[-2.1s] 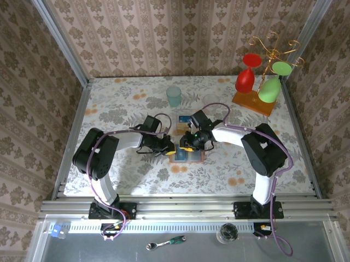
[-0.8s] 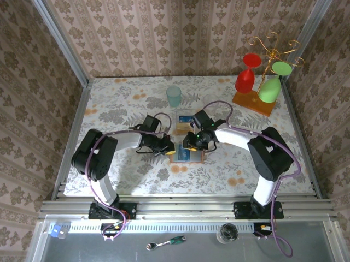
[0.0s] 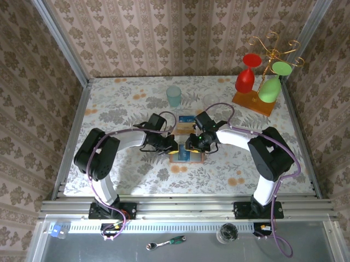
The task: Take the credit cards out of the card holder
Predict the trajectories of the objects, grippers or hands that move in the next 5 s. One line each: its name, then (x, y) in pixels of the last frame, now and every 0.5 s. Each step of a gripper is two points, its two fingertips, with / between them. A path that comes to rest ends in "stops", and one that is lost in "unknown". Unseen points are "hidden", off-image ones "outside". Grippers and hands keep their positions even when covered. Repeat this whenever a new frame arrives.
blue credit card: (184, 152) (184, 152) (184, 152) (184, 152) (186, 152) (193, 148) (194, 131) (193, 120) (190, 113) (188, 116) (187, 118)
robot's left gripper: (178, 151)/(178, 151) (178, 152)/(178, 151) (178, 152)/(178, 152) (178, 152)/(178, 152) (178, 152)/(178, 152) (176, 153)/(176, 153) (173, 153)/(174, 153) (171, 149)/(172, 149) (166, 147)/(166, 146) stops
robot's right gripper: (187, 149)/(192, 150) (187, 149)/(192, 150) (186, 149)/(190, 150) (187, 149)/(188, 150) (190, 147)/(190, 147) (196, 145)/(196, 145) (197, 128)/(197, 128) (195, 117)/(195, 117) (190, 110)/(190, 110) (189, 115)/(189, 113) (190, 119)/(191, 116)

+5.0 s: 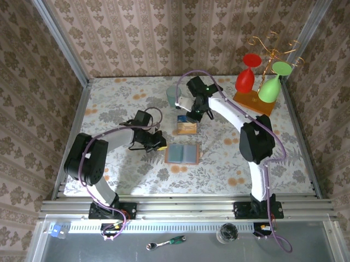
robot's left gripper: (167, 147)/(167, 147) (169, 156)/(169, 156) (170, 154)/(170, 154) (168, 153)/(168, 153) (167, 156)/(168, 156) (167, 156)/(168, 156) (167, 156)/(168, 156) (167, 156)/(168, 156) (167, 156)/(167, 156) (167, 155)/(167, 155) (171, 150)/(174, 149)
robot's right gripper: (189, 119)/(190, 117) (183, 128)/(186, 126) (182, 132)/(185, 131) (181, 138)/(183, 138) (178, 143)/(182, 144) (175, 151)/(179, 152) (173, 153)/(178, 154) (176, 155)/(180, 156) (179, 155)/(183, 156) (181, 155)/(185, 156) (182, 155)/(185, 156)

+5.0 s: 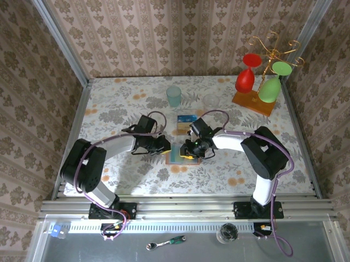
robot's left gripper: (170, 150)/(171, 149) (174, 153)/(177, 152) (177, 151)/(179, 150) (185, 149)/(186, 148) (190, 149)/(193, 148) (190, 147)/(194, 145) (182, 144)/(186, 141) (175, 146)/(179, 143) (173, 148)/(177, 145) (172, 150)/(176, 147) (171, 151)/(175, 149)
robot's right gripper: (181, 155)/(185, 156) (182, 154)/(185, 156) (181, 152)/(185, 153) (191, 144)/(195, 146) (196, 144)/(200, 146) (196, 144)/(200, 146) (190, 150)/(195, 152) (183, 154)/(187, 155) (181, 155)/(185, 156) (185, 156)/(189, 158) (191, 157)/(194, 158)

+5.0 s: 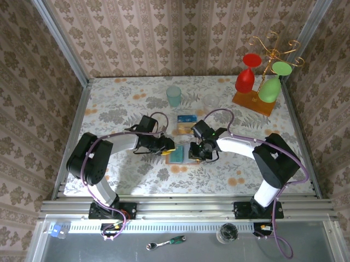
robot's left gripper: (171, 151)/(175, 149) (170, 154)/(174, 152) (169, 154)/(173, 152) (168, 153)/(172, 150) (170, 150)/(171, 150) (171, 150)/(171, 149) (172, 152)/(172, 152) (172, 153)/(172, 153) stops
robot's right gripper: (191, 157)/(194, 158) (194, 159)/(196, 159) (196, 159)/(199, 159) (192, 149)/(196, 149) (183, 151)/(185, 151) (185, 150)/(187, 150) (185, 151)/(187, 151) (182, 149)/(184, 150) (179, 150)/(182, 151) (179, 153)/(181, 154) (180, 153)/(183, 154)

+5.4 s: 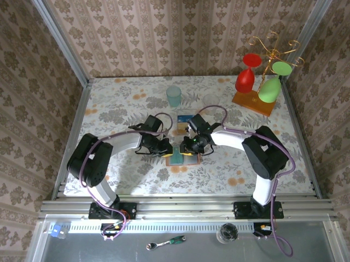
teal credit card: (177, 156) (177, 156) (177, 156) (178, 156) (179, 156) (179, 156) (179, 156) (179, 156) (179, 156) (180, 155) (183, 154)

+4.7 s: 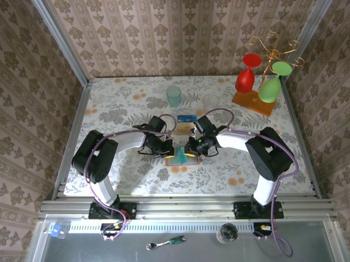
teal credit card: (181, 155) (185, 152) (190, 147) (194, 137) (191, 126) (189, 116) (187, 110) stops
robot's left gripper: (173, 156)/(173, 156) (174, 155)/(174, 155) (171, 147)/(171, 147) (164, 139)/(164, 139) (160, 138)/(160, 138) (160, 137)/(160, 137) (159, 137)/(160, 137) (159, 137)/(160, 137) (161, 138)/(161, 138) (166, 139)/(166, 139) (168, 152)/(169, 152)
robot's right gripper: (185, 153)/(187, 153) (189, 150)/(189, 150) (191, 140)/(191, 140) (197, 133)/(197, 133) (193, 118)/(193, 118) (189, 109)/(189, 109) (189, 108)/(189, 108) (190, 103)/(190, 101) (189, 106)/(190, 103) (186, 114)/(189, 112) (185, 133)/(186, 134)

